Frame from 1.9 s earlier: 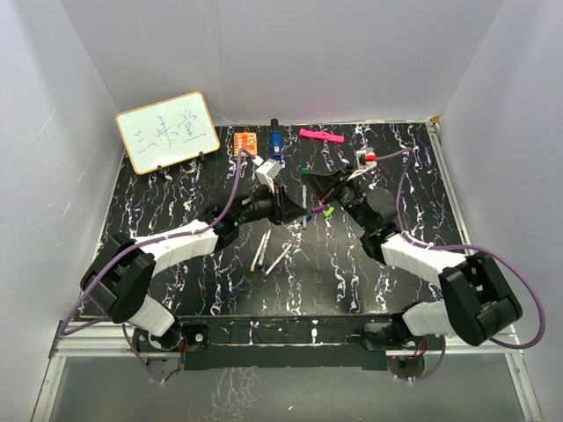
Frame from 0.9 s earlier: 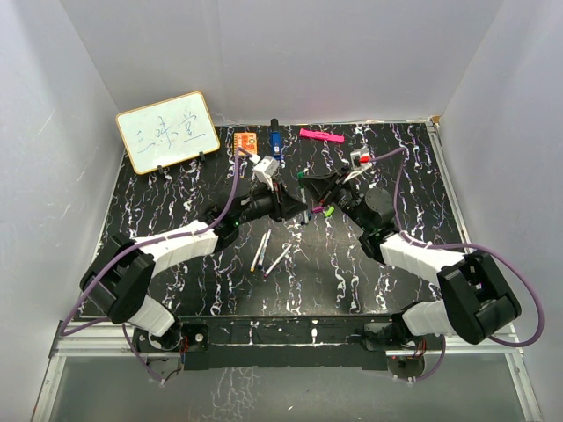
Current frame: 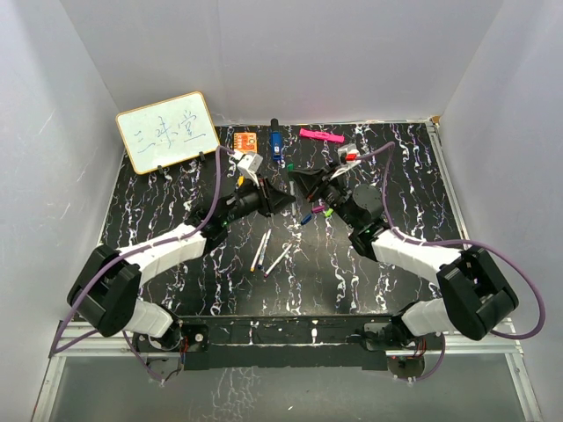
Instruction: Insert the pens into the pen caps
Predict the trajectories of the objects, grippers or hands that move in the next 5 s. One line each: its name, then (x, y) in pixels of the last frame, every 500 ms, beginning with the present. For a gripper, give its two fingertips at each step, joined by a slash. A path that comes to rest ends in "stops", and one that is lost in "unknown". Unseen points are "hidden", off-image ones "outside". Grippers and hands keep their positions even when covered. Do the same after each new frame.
white pen with dark green end: (293, 193) (276, 192) (258, 191) (249, 192) (249, 196) (246, 198) (246, 198) (246, 198) hidden hidden (246, 198)
dark green pen cap: (290, 171) (276, 170) (261, 171) hidden hidden hidden hidden hidden hidden hidden (250, 183)
robot's left gripper: (292, 193)/(293, 194) (281, 179)/(282, 180) (255, 192)/(256, 192) (249, 192)/(250, 192) (251, 197)/(252, 197) (247, 198)/(251, 199) (247, 189)/(253, 189) (248, 202)/(254, 202) (249, 230)/(256, 232) (251, 243)/(258, 245) (251, 249)/(258, 251)
robot's right gripper: (291, 173)/(291, 173) (284, 174)/(290, 172) (296, 156)/(322, 152) (315, 149)/(339, 153) (319, 154)/(343, 159) (320, 157)/(344, 162) (318, 163)/(342, 169) (333, 169)/(340, 172) (336, 178)/(337, 178) (339, 183)/(342, 184) (339, 183)/(342, 184)

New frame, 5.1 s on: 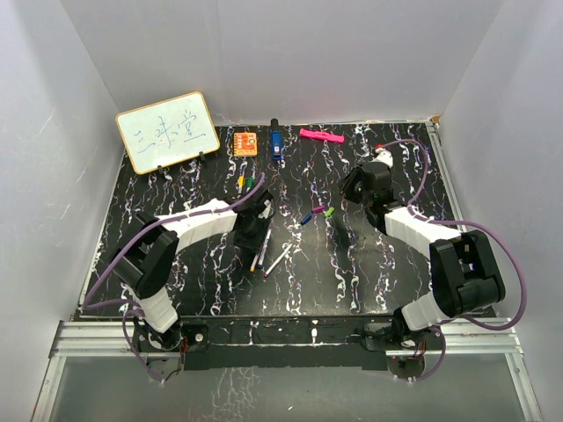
white pen with yellowish end: (259, 252) (255, 251) (254, 251) (253, 239) (252, 231) (252, 230) (253, 229) (261, 223) (273, 218) (292, 213) (301, 212)
lime green pen cap: (329, 212) (329, 212) (329, 212) (329, 212) (329, 212) hidden hidden hidden hidden (319, 174) (309, 175)
robot's left gripper: (252, 250)/(259, 252) (253, 252)/(259, 254) (256, 253)/(256, 253) (251, 250)/(251, 250) (252, 231)/(253, 232) (253, 230)/(253, 230) (253, 228)/(253, 228) (258, 225)/(258, 225) (273, 222)/(273, 222) (299, 216)/(299, 216) (305, 219)/(305, 219)
robot's right gripper: (339, 183)/(342, 184) (339, 183)/(342, 184) (342, 194)/(345, 195) (331, 203)/(337, 204) (332, 207)/(338, 209) (328, 210)/(335, 212) (331, 214)/(333, 214) (330, 215)/(330, 215) (329, 182)/(329, 182) (318, 171)/(318, 171) (309, 173)/(309, 173)

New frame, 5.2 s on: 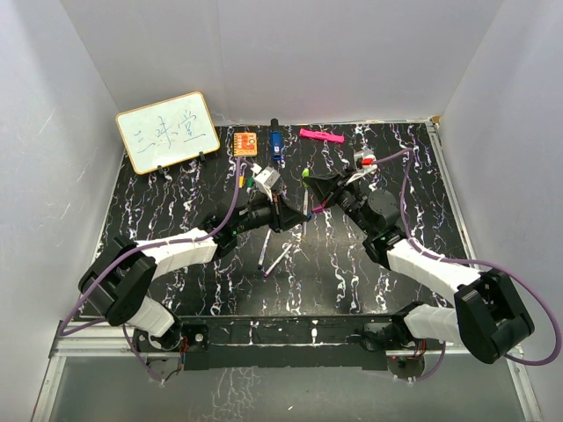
white pen with yellowish end: (305, 212) (305, 211) (305, 210) (303, 209) (299, 209) (294, 207) (289, 202) (284, 197) (276, 192) (264, 193) (256, 196)
lime green pen cap: (305, 176) (305, 176) (305, 176) (302, 178) (294, 182) (288, 184) (284, 179) (281, 175) (275, 170) hidden hidden
robot's left gripper: (306, 216)/(306, 216) (306, 215)/(307, 215) (306, 214)/(306, 214) (305, 211)/(305, 211) (302, 211)/(303, 211) (292, 208)/(292, 208) (289, 204)/(289, 204) (285, 202)/(285, 202) (277, 192)/(277, 192) (263, 188)/(263, 188) (256, 194)/(256, 194)
robot's right gripper: (307, 176)/(307, 176) (307, 175)/(307, 175) (308, 175)/(308, 175) (306, 178)/(306, 178) (299, 186)/(300, 185) (288, 187)/(288, 186) (285, 185)/(285, 185) (282, 182)/(283, 182) (292, 171)/(303, 166) (316, 157)/(342, 157) (316, 159)/(341, 160)

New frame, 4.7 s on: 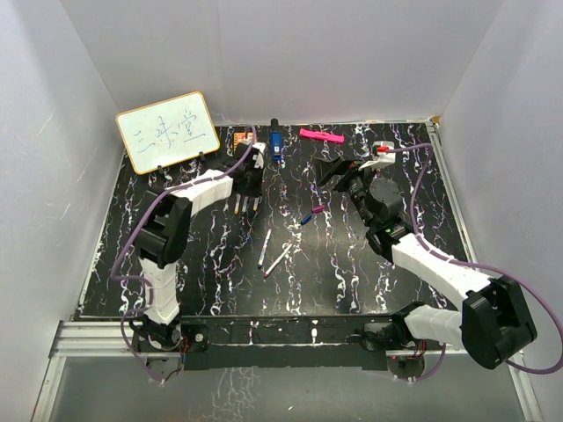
white pen with blue end: (264, 249) (264, 249) (264, 249) (264, 249) (264, 249) (264, 249) (264, 249) (262, 248) (260, 243) (260, 235) (257, 221)
robot's left gripper: (259, 192)/(259, 192) (254, 197)/(259, 197) (255, 195)/(262, 196) (254, 202)/(262, 203) (259, 232)/(269, 235) (259, 246)/(269, 249) (259, 247)/(269, 250) (259, 247)/(265, 249) (261, 249)/(261, 249) (261, 247)/(262, 247) (257, 221)/(258, 221)
robot's right gripper: (316, 158)/(341, 159) (314, 161)/(339, 163) (314, 164)/(339, 167) (329, 173)/(333, 174) (329, 176)/(329, 176) (329, 177)/(329, 177) (329, 177)/(329, 177) (329, 175)/(329, 175) (328, 175)/(330, 175) (324, 191)/(329, 192) (301, 204)/(314, 207)

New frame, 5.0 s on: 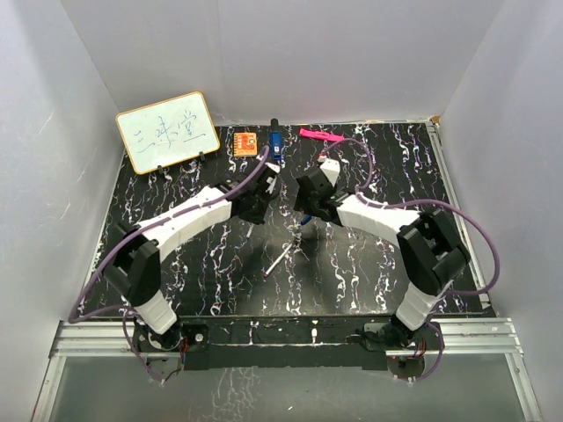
white pen with blue end: (256, 219) (220, 201) (222, 201) (224, 201) (227, 201) (228, 200) (229, 200) (246, 211) (268, 216) (286, 217) (304, 219)
blue pen cap: (306, 219) hidden hidden hidden hidden hidden hidden hidden hidden hidden (312, 175)
robot's left gripper: (256, 218)/(257, 218) (223, 201)/(223, 201) (224, 200)/(224, 200) (227, 201)/(227, 201) (229, 201)/(230, 201) (230, 199)/(230, 199) (230, 198)/(231, 199) (244, 209)/(244, 210) (286, 220)/(286, 220) (301, 223)/(302, 223) (308, 220)/(308, 220)
robot's right gripper: (301, 204)/(314, 207) (306, 218)/(317, 220) (304, 217)/(313, 220) (306, 216)/(313, 218) (306, 216)/(311, 217) (301, 222)/(304, 222) (301, 221)/(303, 221) (316, 204)/(318, 205) (319, 175)/(320, 175) (319, 175)/(319, 175) (313, 175)/(314, 175)

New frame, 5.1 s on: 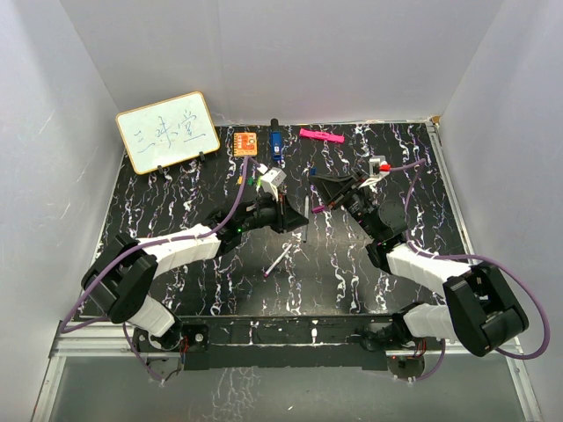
white pen with blue end: (306, 219) (306, 218) (306, 216) (306, 216) (305, 215) (305, 211) (299, 204) (292, 183) (289, 184) (287, 195) (291, 207)
blue pen cap: (312, 175) (311, 177) (310, 180) (309, 181) (307, 183) (304, 187) (301, 180) (290, 159) (288, 161) (289, 173) (295, 186)
robot's left gripper: (308, 219)/(308, 220) (307, 218)/(307, 218) (307, 217)/(307, 217) (307, 217)/(307, 217) (307, 216)/(307, 216) (307, 210)/(307, 210) (298, 201)/(298, 201) (296, 180)/(296, 180) (287, 181)/(288, 181) (288, 195)/(288, 195) (292, 205)/(292, 206)
robot's right gripper: (313, 175)/(313, 175) (311, 179)/(311, 179) (310, 181)/(310, 181) (309, 182)/(310, 182) (307, 185)/(308, 184) (303, 190)/(304, 189) (301, 184)/(302, 183) (294, 199)/(294, 199) (302, 189)/(322, 183) (303, 167)/(325, 161) (297, 165)/(314, 159)

